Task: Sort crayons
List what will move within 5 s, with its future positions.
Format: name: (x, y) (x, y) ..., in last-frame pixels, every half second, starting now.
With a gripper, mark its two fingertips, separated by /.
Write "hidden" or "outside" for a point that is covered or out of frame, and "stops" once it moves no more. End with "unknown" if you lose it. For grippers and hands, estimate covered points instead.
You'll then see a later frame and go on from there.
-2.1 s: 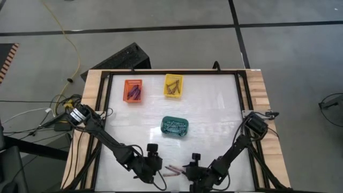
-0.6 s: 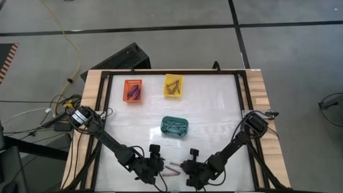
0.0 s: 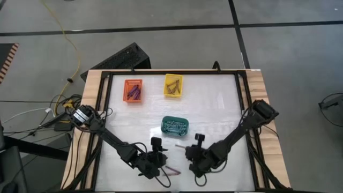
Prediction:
tan crayon: (183, 147) hidden hidden hidden (174, 84) stops
purple crayon: (173, 170) (173, 170) (173, 170) (173, 170) (173, 170) (173, 170) (173, 170) (173, 170) (173, 170) (173, 170) (177, 162)
left gripper: (168, 158)/(166, 165) (169, 153)/(167, 160) (171, 149)/(169, 155) (170, 149)/(168, 156) (169, 150)/(166, 157) (168, 151)/(165, 158) (167, 157)/(165, 164) (168, 161)/(167, 168) (169, 164)/(167, 170) (170, 166)/(168, 170) (173, 160)/(173, 162)
right gripper: (186, 147)/(185, 150) (184, 118)/(183, 121) (181, 90)/(181, 92) (178, 84)/(178, 86) (175, 84)/(176, 86) (173, 84)/(175, 87) (176, 87)/(178, 92) (184, 99)/(185, 105) (194, 115)/(194, 122) (196, 120)/(197, 128) (200, 120)/(200, 128)

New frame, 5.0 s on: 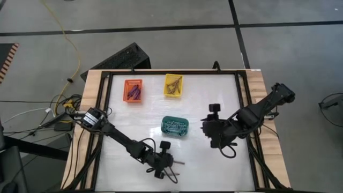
purple crayon: (177, 162) (178, 154) (178, 150) (178, 147) (178, 147) (181, 150) hidden hidden hidden hidden (131, 91)
left gripper: (173, 160)/(173, 162) (175, 153)/(175, 155) (175, 149)/(175, 151) (175, 146)/(175, 148) (175, 146)/(175, 148) (178, 148)/(177, 150) (175, 138)/(174, 140) (157, 120)/(157, 122) (140, 103)/(139, 105) (134, 95)/(134, 97) (131, 90)/(132, 92)
right gripper: (200, 120)/(200, 128) (211, 129)/(211, 136) (202, 142)/(201, 148) (200, 140)/(199, 147) (199, 140)/(199, 147) (199, 141)/(199, 147) (202, 145)/(202, 152) (203, 147)/(203, 153) stops

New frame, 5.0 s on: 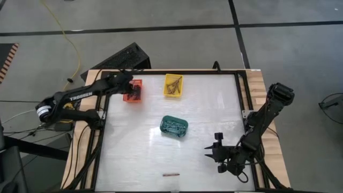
brown crayon: (171, 175) (171, 175) (171, 175) (170, 172) (166, 160) (161, 146) (157, 134) stops
left gripper: (131, 90)/(132, 92) (131, 90)/(134, 92) (135, 92)/(139, 96) (145, 107)/(148, 113) (144, 121)/(146, 127) (143, 129)/(144, 135) (143, 129)/(144, 136) (142, 131)/(143, 137) (141, 132)/(142, 139) (141, 134)/(142, 140) (141, 137)/(141, 143)
right gripper: (204, 148)/(204, 155) (203, 152)/(204, 158) (196, 165)/(197, 172) (180, 174)/(181, 182) (173, 175)/(173, 183) (168, 175)/(168, 182) (168, 172)/(167, 178) (166, 170)/(166, 175) (165, 170)/(165, 174) (164, 170)/(164, 174) (168, 173)/(168, 176)

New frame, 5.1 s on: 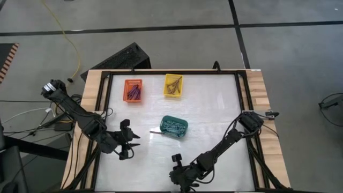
brown crayon: (157, 132) (157, 132) (157, 132) (157, 132) (157, 136) (156, 150) (162, 163) (162, 170) (162, 171) (162, 171) (162, 166)
left gripper: (141, 138)/(140, 144) (148, 131)/(148, 138) (155, 128)/(154, 135) (155, 130)/(154, 135) (154, 135)/(153, 137) (154, 148)/(153, 150) (160, 160)/(159, 162) (162, 167)/(160, 169) (162, 168)/(160, 171) (162, 167)/(161, 170) (162, 159)/(161, 164)
right gripper: (169, 173)/(169, 177) (171, 176)/(172, 181) (175, 177)/(176, 184) (177, 178)/(178, 185) (177, 178)/(178, 185) (180, 170)/(180, 177) (174, 170)/(173, 177) (166, 169)/(166, 176) (161, 169)/(162, 175) (160, 171)/(160, 176) (160, 165)/(160, 169)

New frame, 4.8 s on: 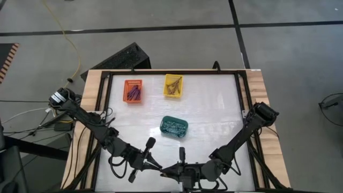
brown crayon: (162, 171) (161, 158) hidden hidden (173, 85) (173, 86) stops
left gripper: (162, 167)/(161, 170) (162, 146)/(161, 155) (152, 135)/(152, 144) (150, 132)/(150, 141) (152, 130)/(152, 139) (152, 131)/(152, 140) (152, 132)/(152, 140) (148, 125)/(149, 134) (142, 117)/(143, 126) (138, 117)/(139, 125) (136, 117)/(136, 124)
right gripper: (160, 171)/(160, 175) (160, 156)/(160, 159) (162, 118)/(162, 121) (170, 79)/(171, 81) (171, 83)/(173, 84) (171, 84)/(173, 86) (170, 85)/(173, 87) (175, 82)/(177, 87) (188, 85)/(187, 90) (202, 98)/(201, 103) (213, 108)/(213, 113)

